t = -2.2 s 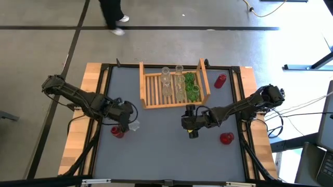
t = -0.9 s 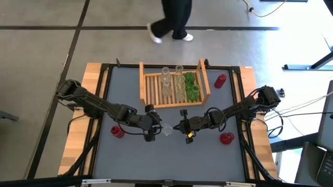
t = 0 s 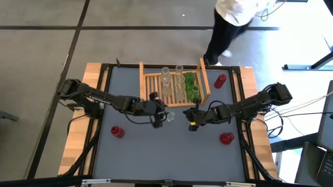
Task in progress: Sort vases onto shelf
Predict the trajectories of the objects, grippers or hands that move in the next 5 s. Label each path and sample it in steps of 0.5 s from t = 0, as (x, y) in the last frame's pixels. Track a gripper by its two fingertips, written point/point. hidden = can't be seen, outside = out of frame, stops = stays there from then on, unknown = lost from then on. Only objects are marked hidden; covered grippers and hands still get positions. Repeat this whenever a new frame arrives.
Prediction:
clear glass vase: (169, 116) (168, 104) (166, 97) stops
robot's left gripper: (168, 107)/(169, 113) (168, 94)/(169, 99) (166, 88)/(169, 93) (168, 89)/(170, 94) (168, 89)/(170, 94) (169, 91)/(170, 97) (168, 89)/(171, 98) (164, 90)/(167, 100) (150, 114)/(151, 124) (124, 121)/(127, 130) (113, 123)/(117, 132)
robot's right gripper: (183, 112)/(183, 112) (184, 112)/(184, 112) (184, 112)/(184, 112) (184, 112)/(184, 112) (184, 112)/(184, 112) (184, 112)/(184, 112) (184, 112)/(184, 112) (181, 116)/(181, 116) (177, 122)/(178, 114) (177, 125)/(178, 113) (180, 125)/(181, 114)

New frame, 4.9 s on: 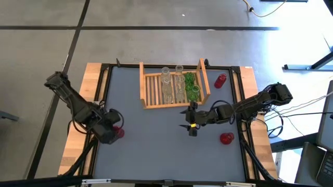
red cylindrical vase: (118, 132) (118, 132) (118, 132) (123, 132) (136, 133) (150, 118) (151, 91) (155, 81) (154, 79) stops
robot's left gripper: (114, 124)/(118, 132) (111, 125)/(115, 134) (114, 127)/(117, 134) (117, 128)/(119, 132) (131, 130)/(131, 134) (146, 114)/(146, 118) (146, 88)/(148, 92) (151, 76)/(152, 79) (152, 73)/(154, 76) stops

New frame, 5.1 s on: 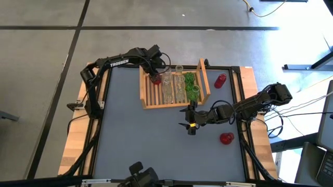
red cylindrical vase: (220, 81) (220, 81) (220, 81) (220, 81) (220, 81) hidden (220, 81) (221, 81) (223, 81) (226, 77) (228, 69)
robot's left gripper: (154, 73)/(156, 76) (154, 73)/(157, 77) (154, 70)/(157, 76) (155, 76)/(157, 83) (149, 112)/(148, 120) stops
robot's right gripper: (179, 123)/(180, 112) (179, 123)/(180, 112) (178, 123)/(180, 111) (181, 119)/(182, 108) (202, 89)/(210, 81) (214, 75)/(224, 72) (218, 77)/(227, 74) (220, 76)/(224, 75) (222, 76)/(226, 74) (224, 75)/(228, 74) (227, 65)/(231, 63)

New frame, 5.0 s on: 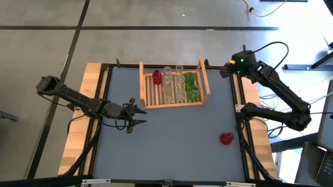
red cylindrical vase: (228, 69) (216, 63) (193, 69) (170, 78) (159, 86) (157, 87) (157, 85) (158, 84) (158, 84) hidden hidden
robot's right gripper: (227, 65)/(231, 63) (217, 60)/(221, 57) (193, 66)/(196, 63) (168, 76)/(170, 72) (156, 83)/(158, 78) (153, 85)/(155, 80) (153, 85)/(154, 81) (154, 83)/(156, 79) (153, 82)/(155, 78) (153, 83)/(155, 76) (154, 83)/(158, 74)

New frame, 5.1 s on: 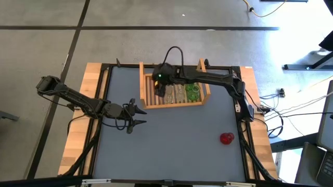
round red vase: (226, 138) (226, 138) (226, 138) hidden hidden (226, 138) (220, 137) (204, 134) (189, 130) (176, 124) (172, 120)
robot's left gripper: (147, 114)/(147, 121) (147, 115)/(146, 122) (147, 114)/(147, 121) (147, 114)/(147, 121) (147, 114)/(147, 121) (147, 114)/(147, 121) (147, 114)/(147, 121) (147, 114)/(147, 121) (147, 114)/(147, 121) (146, 113)/(146, 119) (146, 103)/(148, 109)
robot's right gripper: (155, 85)/(158, 75) (169, 102)/(172, 92) (191, 107)/(195, 97) (218, 121)/(225, 114) (224, 137)/(231, 131) (227, 140)/(235, 134) (228, 139)/(232, 136) (220, 138)/(223, 134) (197, 133)/(198, 128) (179, 126)/(180, 120) (176, 121)/(176, 115)

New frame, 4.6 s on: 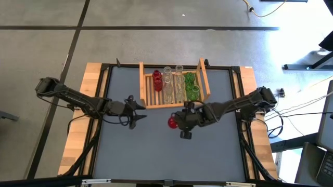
round red vase: (174, 122) (172, 119) (167, 118) (161, 109) (155, 97) (153, 96) (156, 97) stops
robot's left gripper: (146, 110)/(147, 116) (146, 102)/(148, 108) (146, 101)/(148, 107) (141, 115)/(139, 121) (138, 111)/(138, 117) (138, 111)/(138, 117) (138, 111)/(138, 117) (138, 111)/(138, 117) (138, 111)/(138, 117) (139, 109)/(138, 115) (139, 107)/(139, 113)
robot's right gripper: (178, 124)/(179, 118) (175, 120)/(176, 114) (174, 120)/(175, 114) (167, 111)/(168, 105) (157, 96)/(158, 90) (156, 96)/(157, 91) (157, 97)/(158, 92) (158, 97)/(159, 92) (157, 98)/(159, 91) (156, 97)/(158, 89) (168, 103)/(169, 95)

